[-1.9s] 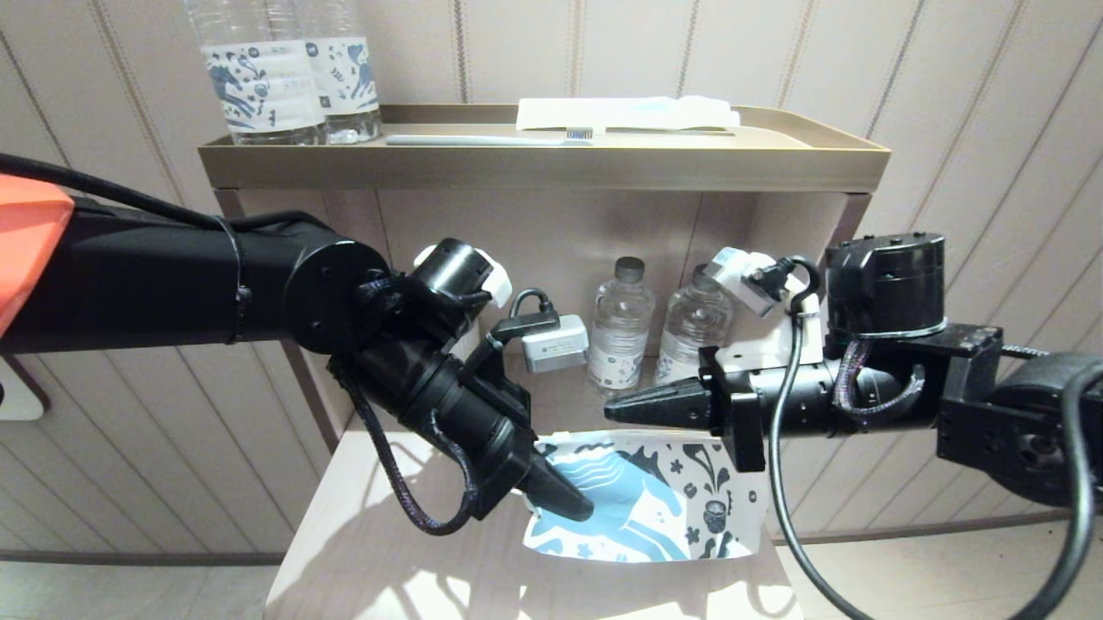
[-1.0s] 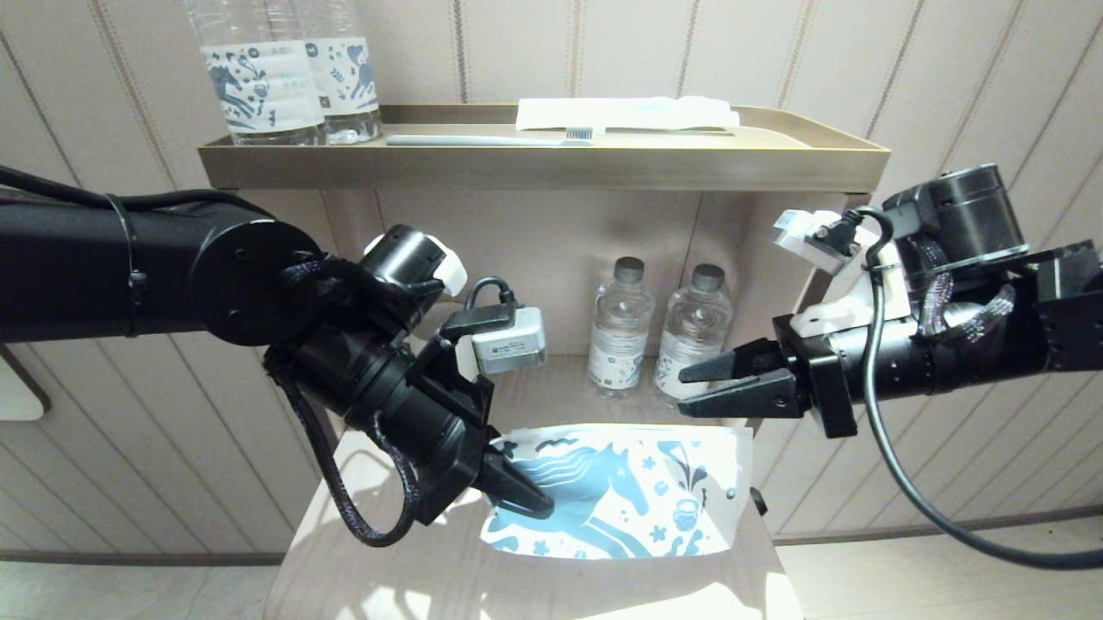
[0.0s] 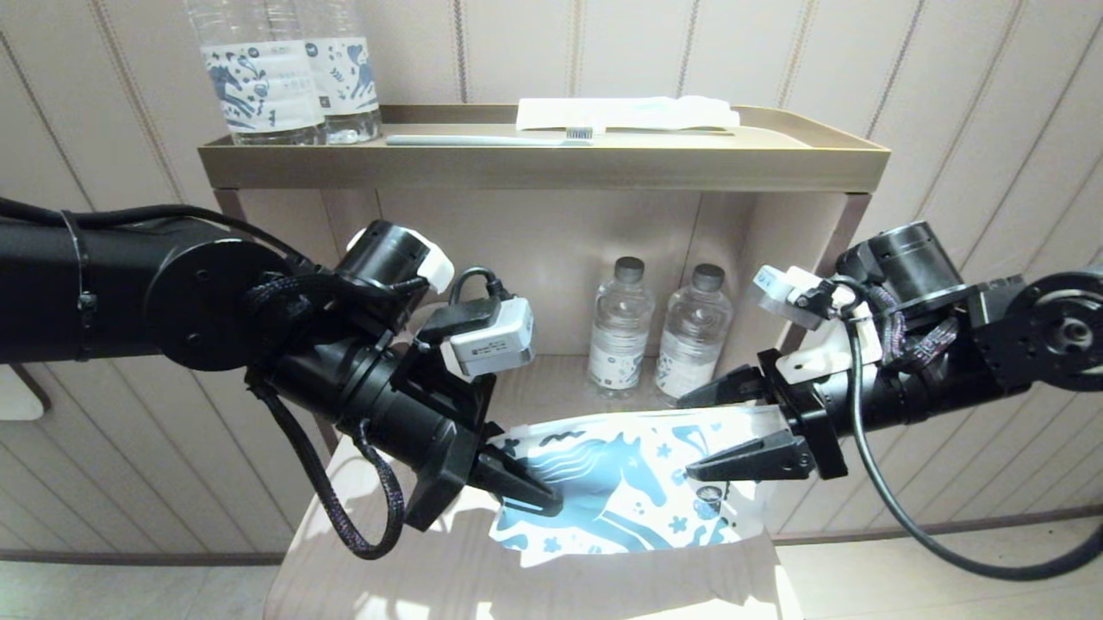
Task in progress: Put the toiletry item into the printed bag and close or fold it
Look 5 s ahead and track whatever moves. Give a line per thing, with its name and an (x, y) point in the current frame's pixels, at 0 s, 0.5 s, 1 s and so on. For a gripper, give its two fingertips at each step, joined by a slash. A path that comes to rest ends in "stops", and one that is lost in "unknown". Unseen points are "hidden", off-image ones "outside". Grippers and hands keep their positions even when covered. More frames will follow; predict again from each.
white zip pouch with blue horse print: (631, 482) (630, 479) (629, 476) (628, 472) (624, 463) stops
robot's left gripper: (568, 507)/(567, 510) (567, 507)/(567, 509) (568, 506)/(567, 509) (565, 512)/(565, 515) (563, 480)/(564, 543) (537, 464)/(538, 558) (537, 451)/(537, 559) (537, 437)/(536, 552) (534, 417)/(534, 533) (532, 407)/(533, 522) (530, 409)/(529, 524)
robot's right gripper: (692, 473)/(682, 405) (690, 467)/(682, 421) (687, 445)/(686, 442) (687, 443)/(686, 440) (687, 442)/(686, 439) (689, 437)/(689, 435) (703, 441)/(702, 437) stops

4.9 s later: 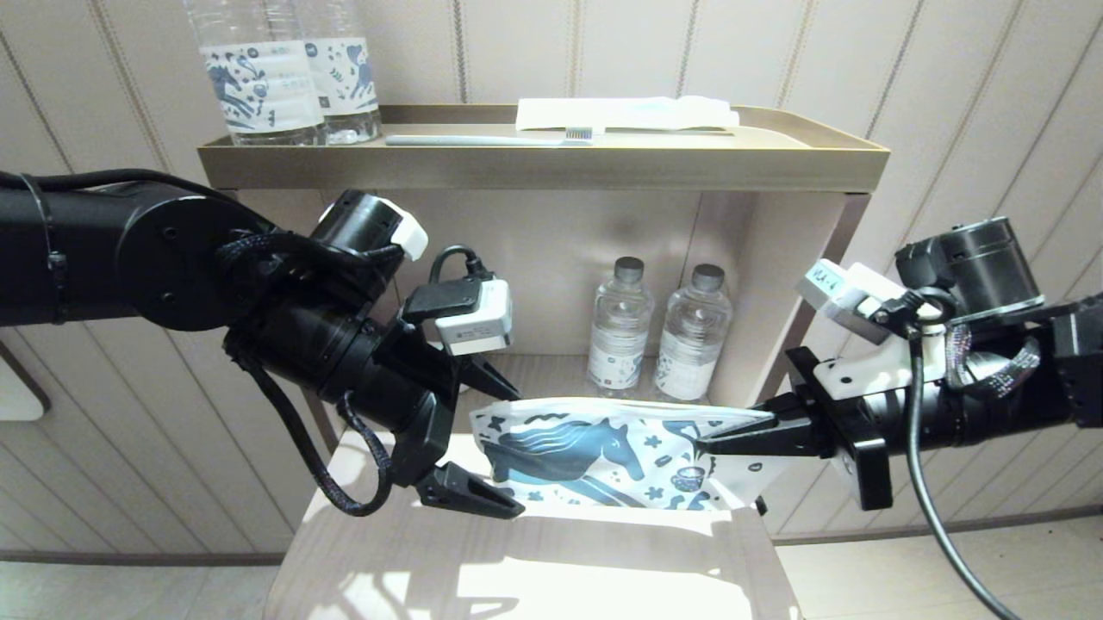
white zip pouch with blue horse print: (622, 456) (622, 455) (622, 453) (622, 451) (622, 451) (622, 451) (622, 450) (622, 450) (621, 445) (620, 434) (619, 424)
robot's left gripper: (530, 408)/(529, 523) (532, 410)/(531, 523) (535, 410)/(535, 522) (535, 411)/(535, 523) (525, 415)/(524, 516) (524, 400)/(539, 481) (519, 410)/(545, 489) (508, 376)/(551, 451) (524, 383)/(570, 468) (534, 381)/(581, 467) (538, 376)/(586, 463)
robot's right gripper: (702, 444)/(701, 440) (703, 442)/(702, 439) (703, 438)/(703, 435) (703, 438)/(703, 434) (703, 437)/(703, 434) (704, 437)/(703, 433) (705, 436)/(704, 433) (704, 437)/(703, 434) (703, 438)/(702, 434) (701, 431)/(700, 428) (701, 417)/(699, 414)

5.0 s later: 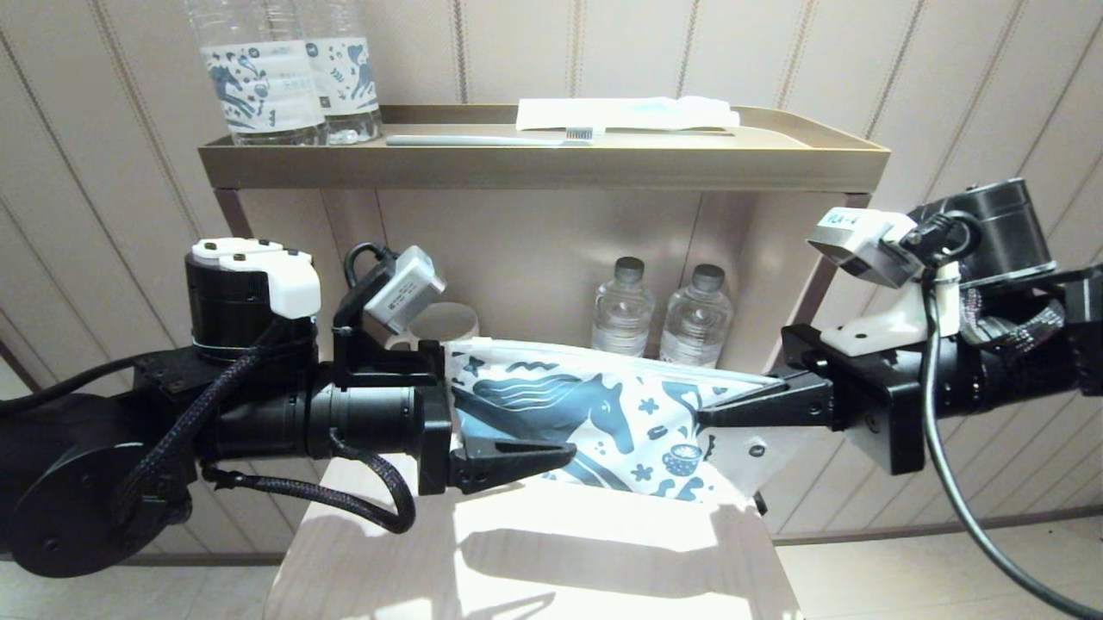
white zip pouch with blue horse print: (619, 424) (618, 427) (617, 428) (617, 426) (616, 425) (614, 425) (613, 427) (610, 431) (612, 454) stops
robot's left gripper: (538, 376)/(586, 463) (533, 360)/(581, 445) (533, 362)/(579, 446) (548, 385)/(560, 406) (553, 398)/(555, 400) (552, 403)/(553, 405) (552, 407)/(553, 409) (551, 410)/(552, 412) (572, 437)/(573, 439) stops
robot's right gripper: (701, 417)/(699, 414) (698, 421)/(697, 418) (698, 421)/(697, 418) (697, 426)/(695, 423) (694, 430)/(693, 427) (691, 422)/(689, 419) (692, 430)/(683, 414) (703, 446)/(676, 394) (694, 420)/(662, 358) (595, 407)/(588, 341) (567, 420)/(568, 350)

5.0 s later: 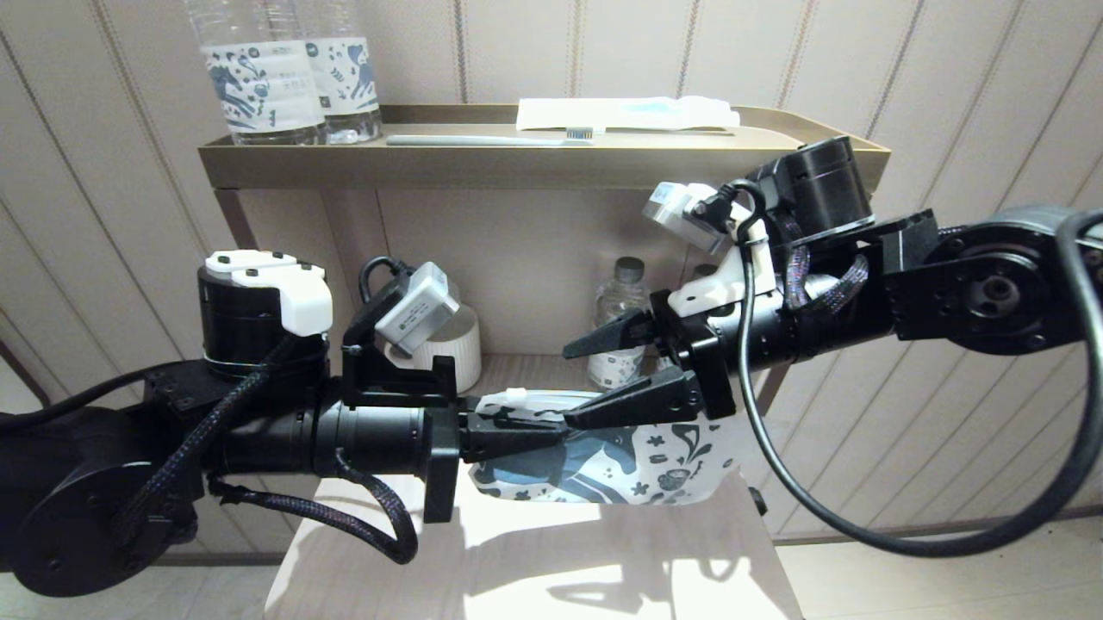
robot's right gripper: (567, 420)/(568, 350) (562, 420)/(565, 349) (524, 410)/(537, 329) (525, 429)/(539, 342) (547, 473)/(555, 380) (540, 457)/(550, 365) (540, 458)/(549, 366) (536, 463)/(546, 372) (535, 463)/(545, 371) (537, 434)/(542, 386) (537, 418)/(538, 412)

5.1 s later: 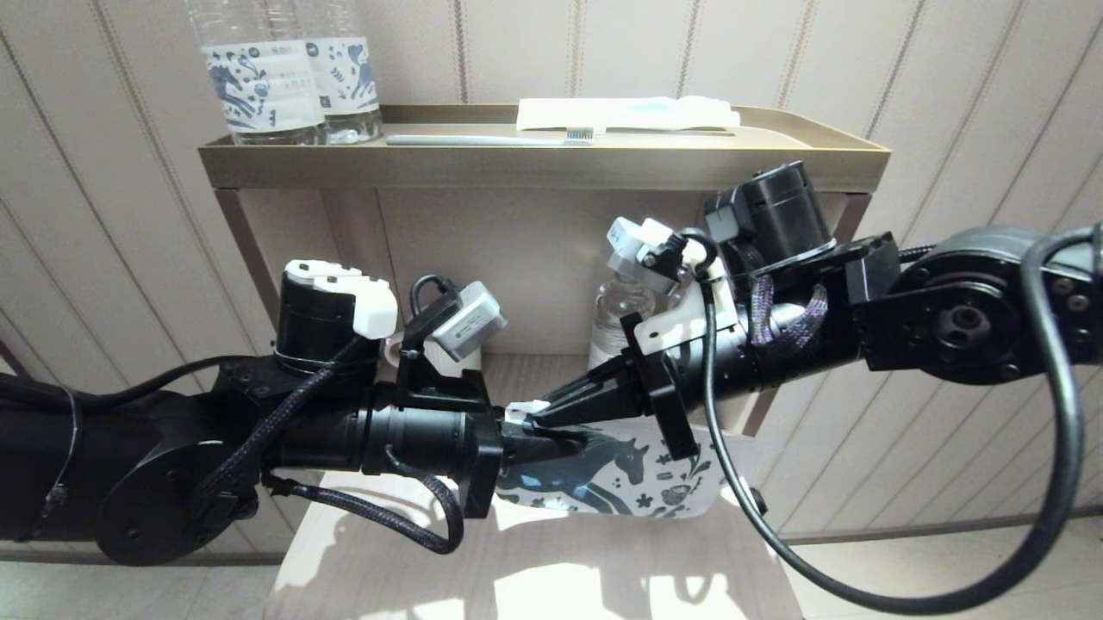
white zip pouch with blue horse print: (620, 465) (620, 470) (620, 467) (622, 458) (624, 455) (627, 455) (632, 454) (628, 455) (621, 457) (619, 453) (607, 444)
robot's left gripper: (593, 449)/(594, 451) (591, 454)/(593, 456) (591, 454)/(592, 456) (591, 453)/(592, 455) (589, 451)/(591, 453) (589, 449)/(590, 451) (589, 449)/(590, 451) (589, 450)/(590, 452) (585, 446)/(586, 448) (583, 444)/(584, 446) (563, 419)/(564, 421)
robot's right gripper: (537, 420)/(538, 415) (552, 426)/(552, 421) (596, 425)/(596, 420) (665, 419)/(665, 414) (700, 426)/(700, 421) (743, 422)/(743, 418) (798, 419)/(798, 417) (791, 412)/(790, 411) (793, 428)/(791, 405) (798, 437)/(793, 393) (831, 476)/(825, 420)

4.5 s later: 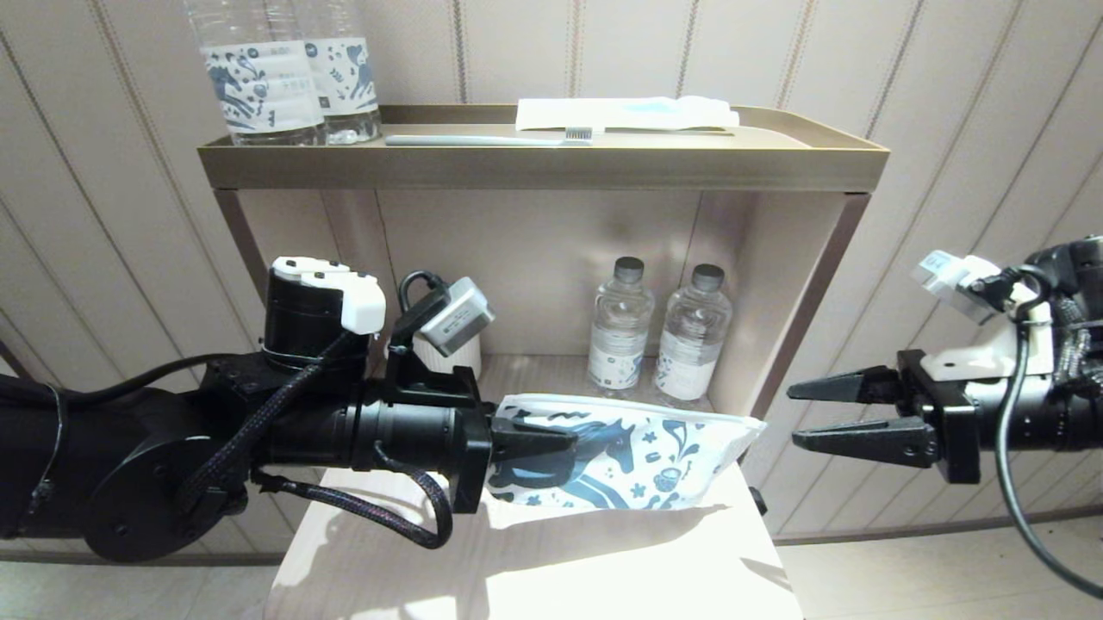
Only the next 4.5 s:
white zip pouch with blue horse print: (619, 453) (606, 443) (594, 433) (583, 430) (578, 451) (572, 465) stops
robot's left gripper: (583, 444)/(584, 446) (561, 418)/(562, 419) (559, 419)/(560, 420) (558, 420)/(560, 422) (548, 406)/(576, 444) (548, 411)/(577, 449) (557, 498)/(558, 501) (429, 484)/(431, 487) outside outside
robot's right gripper: (798, 438)/(793, 392) (836, 482)/(830, 425) (856, 474)/(853, 449) (857, 465)/(857, 462) (860, 471)/(860, 469) (862, 471)/(862, 469) (898, 469)/(897, 466) (952, 445)/(952, 444) outside outside

